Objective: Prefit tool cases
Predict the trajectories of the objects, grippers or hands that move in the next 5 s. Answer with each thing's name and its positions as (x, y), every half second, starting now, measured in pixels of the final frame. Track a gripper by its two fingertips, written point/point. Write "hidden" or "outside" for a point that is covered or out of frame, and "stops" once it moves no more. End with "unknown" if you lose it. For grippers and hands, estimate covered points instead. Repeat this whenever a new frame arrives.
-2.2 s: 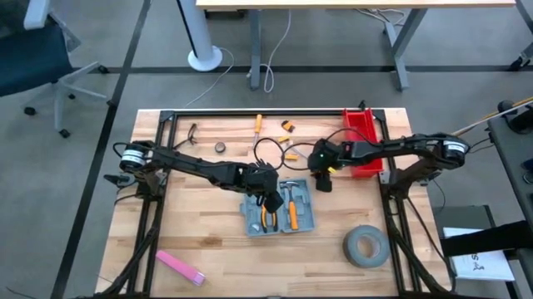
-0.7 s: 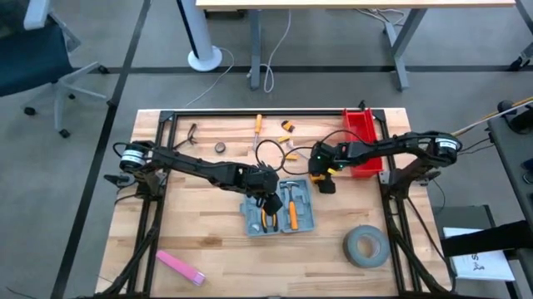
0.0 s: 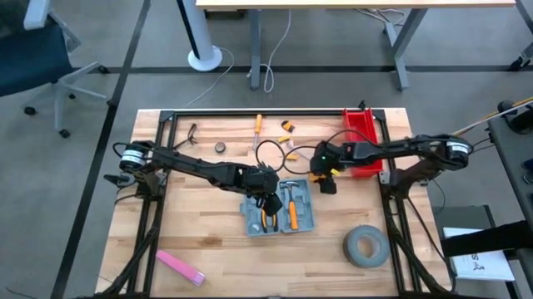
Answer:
orange tape measure: (317, 174) (311, 179) (309, 181) (306, 183) (303, 184) (299, 184) (295, 184) (292, 185) (289, 187) (286, 188) hidden
robot's left gripper: (271, 189)/(278, 199) (282, 181)/(288, 193) (286, 186)/(294, 191) (294, 185)/(301, 189) (292, 183)/(301, 186) (293, 180)/(300, 182) (294, 177)/(300, 179) (297, 180)/(300, 181) (298, 182)/(300, 183) (290, 186)/(293, 187) (269, 184)/(272, 186)
robot's right gripper: (314, 181)/(314, 169) (309, 186)/(307, 172) (308, 192)/(305, 178) (304, 191)/(302, 177) (300, 193)/(298, 178) (296, 191)/(293, 176) (290, 193)/(288, 178) (289, 191)/(287, 175) (289, 192)/(287, 173) (298, 189)/(296, 171) (311, 190)/(310, 173)

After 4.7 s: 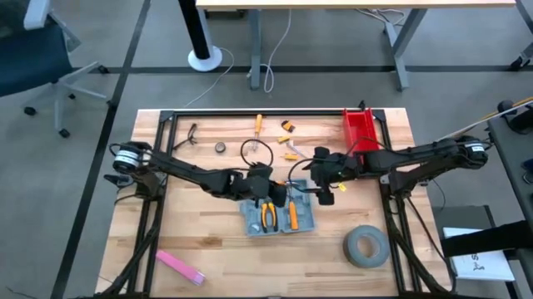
robot's left gripper: (283, 184)/(286, 185) (263, 188)/(266, 189) (256, 186)/(260, 188) (248, 190)/(252, 192) (246, 190)/(249, 192) (252, 187)/(256, 188) (268, 187)/(270, 189) (278, 174)/(280, 176) (287, 169)/(288, 172) (287, 168)/(288, 171) (292, 172)/(292, 175)
robot's right gripper: (304, 189)/(302, 171) (314, 187)/(314, 170) (310, 184)/(311, 169) (310, 184)/(311, 169) (310, 184)/(311, 169) (310, 184)/(311, 170) (305, 197)/(303, 181) (294, 201)/(292, 189) (289, 186)/(287, 175) (288, 184)/(286, 173) (286, 181)/(284, 172)

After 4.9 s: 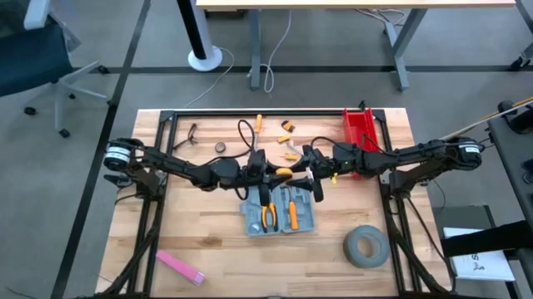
orange tape measure: (283, 175) (284, 175) (285, 175) (288, 174) (294, 170) (295, 163) (293, 160) (291, 157) (290, 153) (289, 148) (288, 142)
robot's left gripper: (291, 171)/(292, 175) (292, 171)/(292, 175) (295, 171)/(296, 176) (293, 165)/(295, 171) (285, 156)/(289, 161) (282, 160)/(286, 165) (282, 168)/(285, 174) (274, 157)/(276, 162) (269, 155)/(270, 159) (270, 150)/(269, 153) (275, 152)/(275, 153)
robot's right gripper: (286, 182)/(284, 172) (286, 180)/(284, 173) (286, 181)/(286, 178) (287, 181)/(286, 178) (295, 175)/(296, 171) (297, 170)/(298, 167) (296, 169)/(297, 167) (292, 159)/(292, 158) (293, 155)/(292, 154) (295, 143)/(294, 142) (289, 144)/(288, 144)

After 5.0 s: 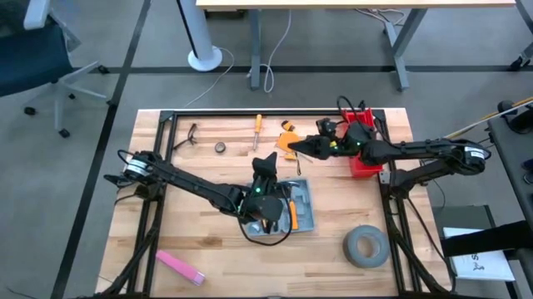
robot's left gripper: (275, 152)/(275, 153) (279, 147)/(278, 150) (280, 137)/(279, 144) (281, 134)/(280, 140) (286, 131)/(285, 135) (287, 129)/(287, 133) (288, 129)/(287, 133) (289, 130)/(289, 133) (289, 130)/(288, 133) (287, 136)/(287, 139) (285, 145)/(285, 149)
robot's right gripper: (289, 144)/(288, 144) (289, 141)/(288, 141) (289, 139)/(288, 139) (290, 138)/(289, 139) (290, 140)/(289, 140) (291, 141)/(290, 141) (291, 141)/(290, 142) (292, 142)/(289, 143) (292, 142)/(289, 143) (297, 142)/(294, 142) (307, 144)/(304, 144)

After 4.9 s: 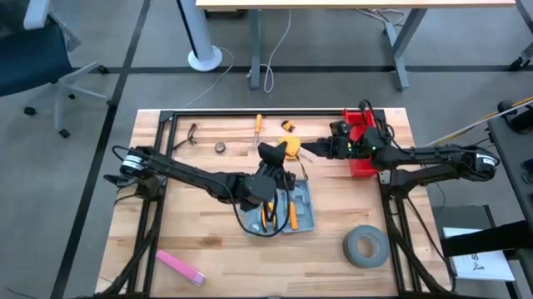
orange tape measure: (290, 146) (287, 163) (284, 174) (279, 179) (275, 183) (288, 178) (285, 177) (276, 189) (266, 203) (257, 207) (249, 204)
robot's left gripper: (285, 142)/(285, 145) (282, 162)/(284, 166) (280, 175)/(283, 179) (268, 188)/(272, 192) (270, 188)/(274, 191) (289, 179)/(293, 182) (286, 180)/(289, 182) (278, 192)/(279, 193) (263, 211)/(264, 212) (258, 207)/(259, 208) (246, 198)/(248, 198)
robot's right gripper: (305, 144)/(301, 144) (319, 145)/(316, 145) (326, 150)/(323, 149) (327, 157)/(324, 154) (325, 161)/(323, 158) stops

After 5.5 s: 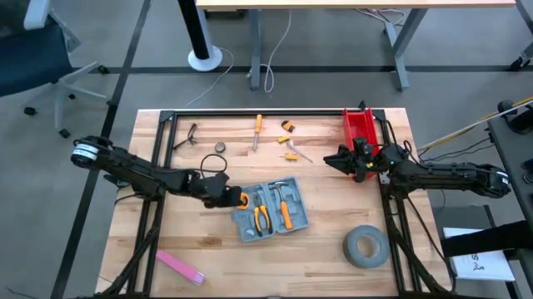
orange tape measure: (241, 200) (246, 184) (251, 168) (255, 162) (259, 170) (267, 174) (279, 175) (277, 179) (266, 194) (252, 194) (242, 194)
robot's left gripper: (240, 204)/(243, 204) (244, 198)/(247, 198) (255, 170)/(257, 171) (255, 163)/(257, 165) (259, 173)/(261, 175) (263, 178)/(264, 179) (278, 177)/(280, 178) (280, 175)/(282, 177) (266, 197)/(267, 197) (251, 198)/(254, 198) (242, 199)/(245, 199)
robot's right gripper: (325, 161)/(324, 159) (325, 161)/(324, 159) (319, 165)/(317, 162) (296, 170)/(295, 167) (290, 181)/(288, 177) (291, 186)/(288, 182) (292, 185)/(289, 180) (291, 184)/(289, 179) (299, 183)/(297, 178) stops

